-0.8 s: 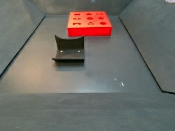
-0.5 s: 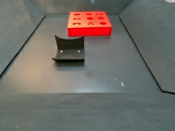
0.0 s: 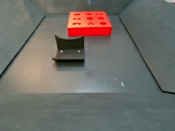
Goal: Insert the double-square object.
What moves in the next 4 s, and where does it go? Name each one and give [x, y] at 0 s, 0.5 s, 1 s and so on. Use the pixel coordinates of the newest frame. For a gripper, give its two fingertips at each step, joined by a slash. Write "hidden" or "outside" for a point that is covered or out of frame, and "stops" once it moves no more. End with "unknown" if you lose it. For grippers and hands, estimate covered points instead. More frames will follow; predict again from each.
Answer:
blue double-square peg: [91, 0] [91, 0] [87, 1] [83, 1] [79, 2] [78, 3] [78, 5] [77, 8] [75, 13]
robot gripper: outside outside outside outside outside outside outside [76, 2]/[76, 1] [75, 7]/[75, 6]

